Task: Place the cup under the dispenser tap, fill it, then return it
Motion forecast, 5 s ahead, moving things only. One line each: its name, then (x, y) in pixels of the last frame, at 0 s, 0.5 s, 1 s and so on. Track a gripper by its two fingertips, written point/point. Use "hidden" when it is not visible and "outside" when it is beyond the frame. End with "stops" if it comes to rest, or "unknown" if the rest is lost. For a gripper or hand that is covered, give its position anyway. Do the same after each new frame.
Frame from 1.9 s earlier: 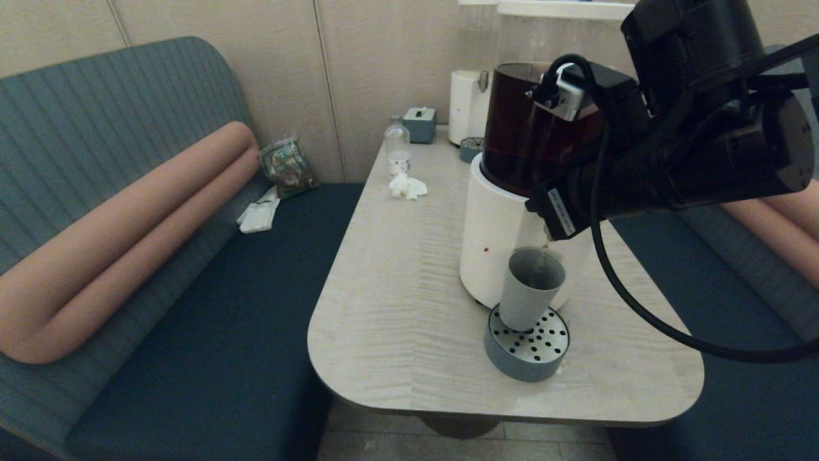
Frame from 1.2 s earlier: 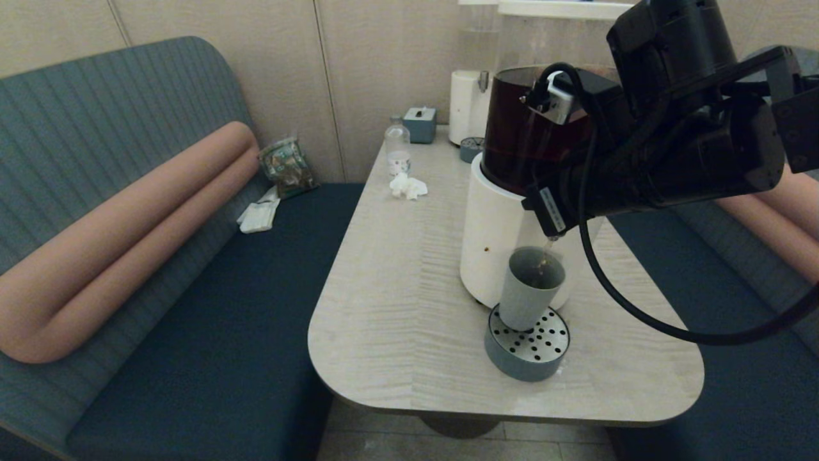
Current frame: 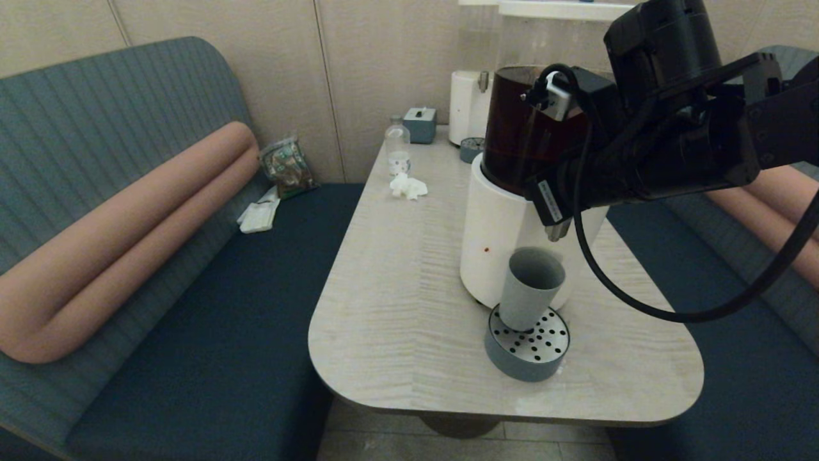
robot's right gripper: (531, 191)/(533, 191) (535, 189)/(536, 188) (532, 184)/(533, 184) (551, 137)/(553, 136) (692, 63)/(694, 62) outside outside outside outside outside outside

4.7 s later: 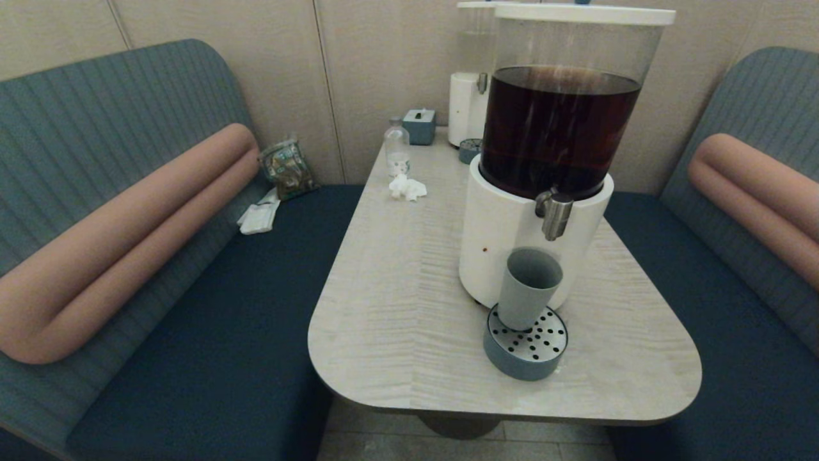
robot's left gripper: outside outside outside outside outside outside outside outside outside outside (96, 278)/(97, 279)

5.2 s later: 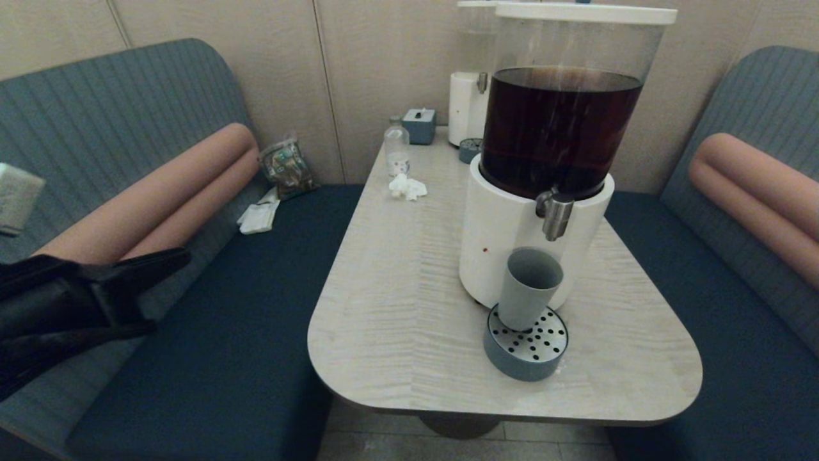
robot's left gripper: (185, 253)/(186, 253) (306, 248)/(307, 249) (379, 275)/(380, 275) (408, 294)/(409, 295) (426, 294)/(427, 294) (474, 308)/(475, 308) (512, 332)/(513, 332) (531, 340)/(533, 341) (542, 329)/(543, 329) (541, 324)/(543, 325) (527, 326)/(539, 334)

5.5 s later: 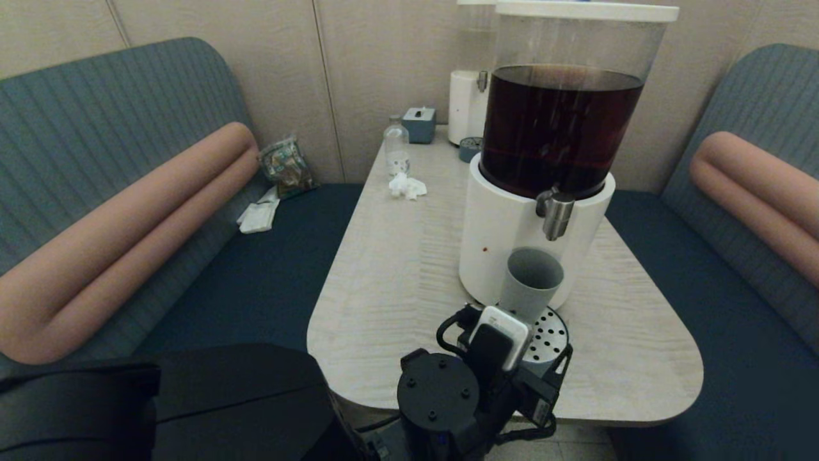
gray cup: (530, 289) (530, 289) (530, 289) (529, 289) (526, 288) (525, 288) (521, 288) (516, 288) (507, 290) (491, 292) (437, 271)
robot's left gripper: (514, 314)/(568, 346) (507, 283)/(572, 312) (496, 279)/(561, 307) (491, 269)/(556, 295) (488, 264)/(552, 289) (489, 266)/(553, 291) (500, 268)/(544, 284) (501, 270)/(541, 285) (494, 270)/(534, 286) (475, 273)/(517, 291) (421, 257)/(460, 269)

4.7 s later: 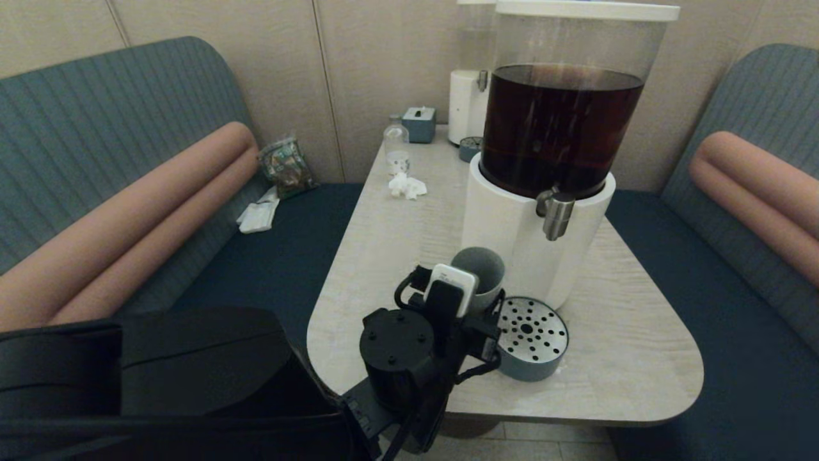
gray cup: (475, 291) (420, 262) (380, 253) (375, 258) stops
robot's left gripper: (458, 273)/(499, 290) (402, 250)/(440, 259) (362, 243)/(396, 247) (362, 249)/(393, 253) (362, 252)/(397, 257) (355, 246)/(402, 252) (349, 226)/(402, 232) (352, 200)/(401, 206) (321, 127)/(324, 128) (142, 31)/(144, 31) outside

